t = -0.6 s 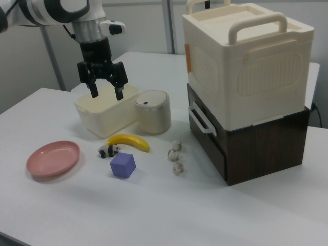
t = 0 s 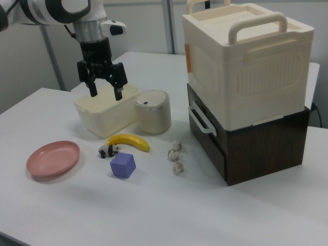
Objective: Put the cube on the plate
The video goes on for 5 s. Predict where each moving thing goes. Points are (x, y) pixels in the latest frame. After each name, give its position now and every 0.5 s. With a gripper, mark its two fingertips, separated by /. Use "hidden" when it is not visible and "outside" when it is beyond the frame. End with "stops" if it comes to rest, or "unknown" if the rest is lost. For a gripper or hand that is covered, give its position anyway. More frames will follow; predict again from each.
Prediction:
purple cube: (123, 165) (123, 165) (123, 165) (123, 165) (123, 165) (123, 164) (126, 163) (129, 163) (133, 163) (126, 157) (113, 148)
gripper: (119, 99)/(96, 96) (118, 100)/(96, 96) (118, 102)/(96, 98) (126, 126)/(103, 121) (134, 146)/(113, 142) (130, 161)/(111, 160) (123, 163)/(122, 163) (128, 150)/(116, 150) (143, 154)/(121, 155) (147, 164)/(130, 164) (132, 155)/(119, 154)

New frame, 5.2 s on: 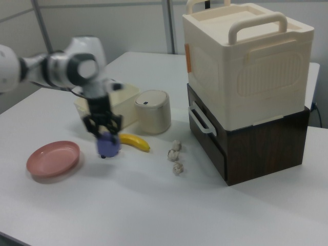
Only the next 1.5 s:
purple cube: (108, 145) (83, 148) (58, 151) (52, 152)
gripper: (114, 144)/(101, 144) (65, 138)/(54, 137) (64, 143)/(47, 142) (87, 116)/(70, 113)

